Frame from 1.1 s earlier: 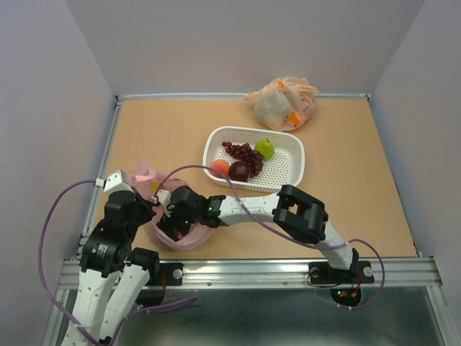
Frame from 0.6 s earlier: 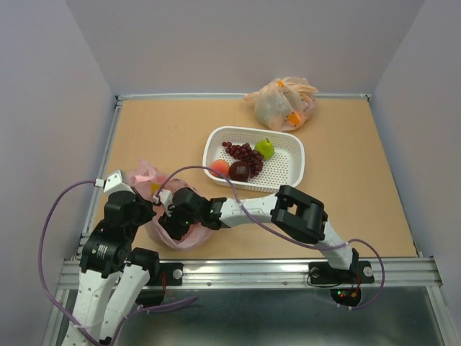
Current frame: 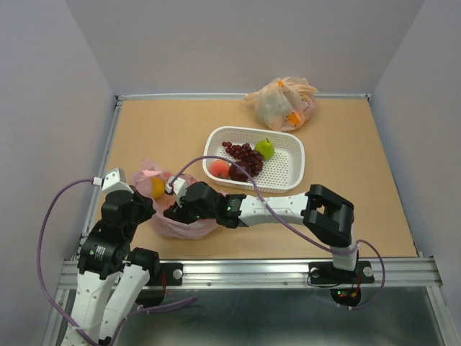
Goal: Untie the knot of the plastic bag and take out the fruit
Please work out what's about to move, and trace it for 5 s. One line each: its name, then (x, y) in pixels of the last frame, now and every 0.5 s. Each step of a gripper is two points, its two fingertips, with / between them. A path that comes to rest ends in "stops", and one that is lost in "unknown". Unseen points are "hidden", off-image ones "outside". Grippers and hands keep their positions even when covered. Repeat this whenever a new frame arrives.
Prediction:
pink plastic bag: (175, 204) (180, 205) (182, 205) (182, 201) (180, 203) (176, 215) (177, 211) (184, 201) (183, 208) stops
yellow fruit: (156, 187) (154, 188) (154, 188) (152, 190) (157, 199) (169, 209) (168, 209) hidden (178, 204) (179, 203) (179, 199)
small dark fruit: hidden (184, 190) (211, 162) (229, 145) (220, 153) stops
robot's left gripper: (150, 198)/(150, 198) (143, 203)/(143, 203) (145, 202)/(145, 202) (145, 196)/(145, 196) (145, 161)/(145, 161) (159, 196)/(159, 196) (160, 192)/(160, 192) (171, 182)/(171, 182) (167, 199)/(167, 199) (168, 200)/(168, 200) (160, 199)/(160, 199)
robot's right gripper: (172, 223)/(178, 213) (185, 193)/(194, 185) (206, 164)/(217, 157) (229, 156)/(251, 149) (225, 154)/(247, 143) (198, 178)/(213, 162) (176, 209)/(185, 195) (174, 211)/(185, 196) (164, 207)/(176, 191) (163, 212)/(173, 199) (168, 211)/(177, 199)

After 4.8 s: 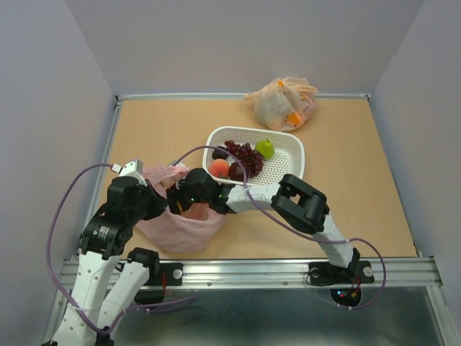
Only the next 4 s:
pink plastic bag: (180, 210) (182, 209) (181, 208) (181, 207) (174, 203) (144, 187) (131, 173) (140, 169) (145, 165)
yellow fruit: (179, 202) (179, 195) (196, 174) (226, 146) (229, 151) stops
robot's left gripper: (167, 200)/(167, 200) (157, 198)/(157, 198) (153, 196)/(153, 196) (151, 194)/(151, 194) (140, 189)/(140, 189) (114, 163)/(114, 163) (104, 158)/(129, 141) (83, 200)/(103, 180) (79, 221)/(97, 201)
robot's right gripper: (163, 210)/(171, 199) (170, 201)/(179, 189) (186, 174)/(198, 161) (222, 142)/(240, 135) (224, 143)/(247, 134) (266, 135)/(293, 131) (314, 150)/(344, 146) (356, 158)/(386, 159) (367, 163)/(397, 165)

